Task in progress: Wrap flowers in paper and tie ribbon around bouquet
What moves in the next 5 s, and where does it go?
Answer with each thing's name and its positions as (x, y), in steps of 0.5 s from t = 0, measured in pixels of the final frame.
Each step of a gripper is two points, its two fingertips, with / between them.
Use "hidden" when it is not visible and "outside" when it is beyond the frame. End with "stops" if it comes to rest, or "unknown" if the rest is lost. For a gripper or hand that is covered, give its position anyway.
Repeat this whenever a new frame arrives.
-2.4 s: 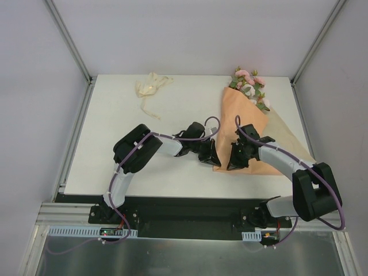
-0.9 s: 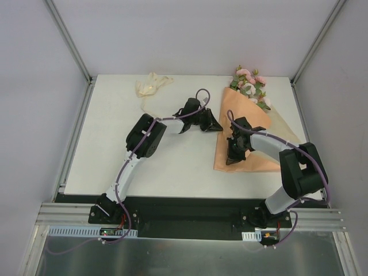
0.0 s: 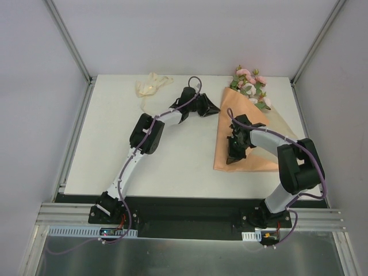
robot's left gripper: (218, 111)/(219, 110) (226, 141)/(227, 141) (223, 162)/(223, 162) (223, 162)/(223, 162) (223, 162)/(223, 162) (223, 162)/(223, 162) (223, 162)/(223, 162) (223, 162)/(224, 161) (232, 155)/(234, 155) (236, 168)/(237, 168) (235, 170)/(236, 170)
robot's right gripper: (228, 163)/(228, 163) (228, 159)/(228, 159) (227, 152)/(227, 152) (221, 126)/(221, 126) (221, 116)/(221, 116) (224, 103)/(224, 103) (222, 93)/(222, 93) (229, 82)/(231, 84) (264, 123)/(272, 132) (271, 164)/(274, 177) (275, 162)/(278, 172)

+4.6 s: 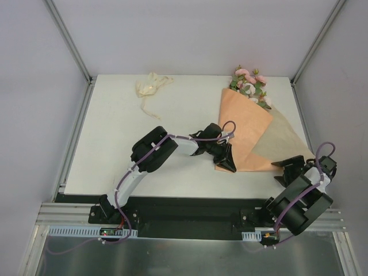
peach wrapping paper: (256, 139) (256, 136) (255, 134) (247, 126) (240, 124) (237, 124) stops
robot's left gripper: (235, 170)/(236, 170) (235, 170)/(236, 170) (235, 170)/(236, 169) (235, 169)/(236, 169) (230, 165)/(231, 165) (225, 157)/(226, 157) (217, 156)/(219, 155) (211, 126)/(217, 122) (215, 124)/(215, 124) (219, 117)/(219, 117) (216, 121)/(216, 121)
robot's right gripper: (273, 163)/(275, 176) (275, 161)/(277, 171) (277, 163)/(277, 164) (264, 144)/(264, 144) (248, 138)/(248, 138) (235, 135)/(235, 135) (222, 136)/(223, 136) (218, 138)/(226, 141) (218, 139)/(226, 141) (220, 143)/(227, 146) (219, 145)/(225, 147)

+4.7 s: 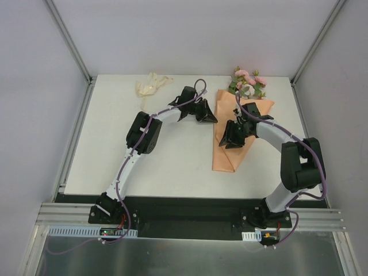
robot's left gripper: (218, 121)/(218, 121) (214, 119)/(214, 119) (211, 121)/(213, 119) (224, 127)/(224, 127) (219, 136)/(219, 136) (218, 136)/(218, 136) stops
robot's right gripper: (220, 145)/(225, 147) (219, 145)/(225, 147) (219, 147)/(222, 148) (218, 147)/(221, 148) (226, 149)/(230, 151) (233, 152)/(237, 155) (242, 146)/(246, 149) (250, 130)/(255, 135) (262, 122)/(270, 131) (263, 107)/(269, 115) (268, 104)/(270, 108)

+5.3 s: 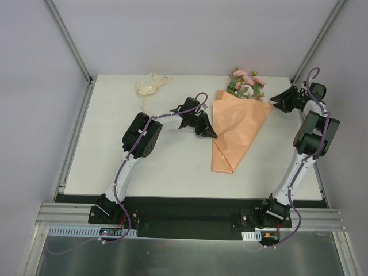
robot's left gripper: (216, 137)/(216, 137) (216, 137)/(216, 137) (216, 137)/(216, 137) (216, 138)/(216, 137) (216, 138)/(216, 138) (221, 140)/(222, 140) (222, 144)/(222, 144) stops
robot's right gripper: (271, 99)/(274, 104) (271, 104)/(272, 105) (276, 96)/(276, 96) (262, 122)/(264, 125) (225, 148)/(225, 148) (225, 154)/(225, 154) (232, 139)/(232, 139) (251, 120)/(251, 120) (266, 107)/(267, 107) (269, 106)/(275, 114) (271, 109)/(274, 113)

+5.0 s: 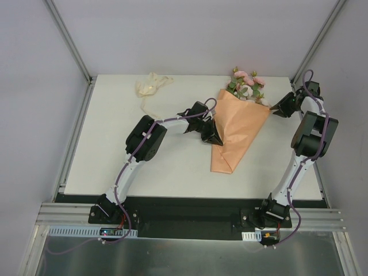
robot's left gripper: (222, 145)/(222, 145) (222, 145)/(222, 145) (222, 144)/(222, 144) (221, 145)/(221, 145) (221, 145)/(221, 145) (221, 145)/(221, 145) (220, 146)/(220, 146) (220, 146)/(220, 146) (219, 146)/(219, 146) (222, 143)/(223, 142) (224, 159)/(224, 159)
robot's right gripper: (271, 109)/(274, 113) (271, 106)/(273, 109) (274, 101)/(274, 101) (275, 104)/(277, 108) (244, 122)/(251, 126) (232, 154)/(232, 154) (233, 160)/(234, 160) (227, 156)/(229, 156) (233, 159)/(235, 160) stops

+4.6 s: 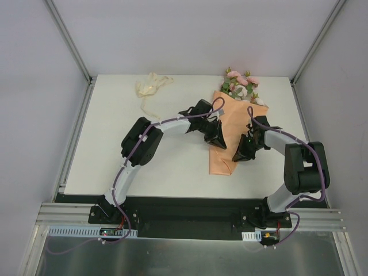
peach wrapping paper: (233, 129) (232, 129) (232, 129) (232, 129) (231, 128) (231, 128) (231, 127) (231, 127) (231, 127) (231, 127) (244, 129)
robot's left gripper: (227, 148)/(227, 148) (224, 160)/(224, 160) (224, 160)/(224, 159) (224, 159)/(224, 159) (224, 159)/(224, 159) (223, 159)/(223, 159) (222, 158)/(223, 158) (220, 145)/(227, 143) (198, 147)/(210, 142) (209, 138)/(214, 136) (228, 139)/(230, 138)
robot's right gripper: (233, 159)/(235, 160) (237, 154)/(238, 154) (243, 146)/(244, 146) (248, 141)/(249, 142) (254, 132)/(255, 132) (259, 121)/(260, 122) (276, 105)/(277, 106) (262, 115)/(268, 120) (234, 148)/(242, 153) (233, 151)/(242, 154) (238, 151)/(248, 154)

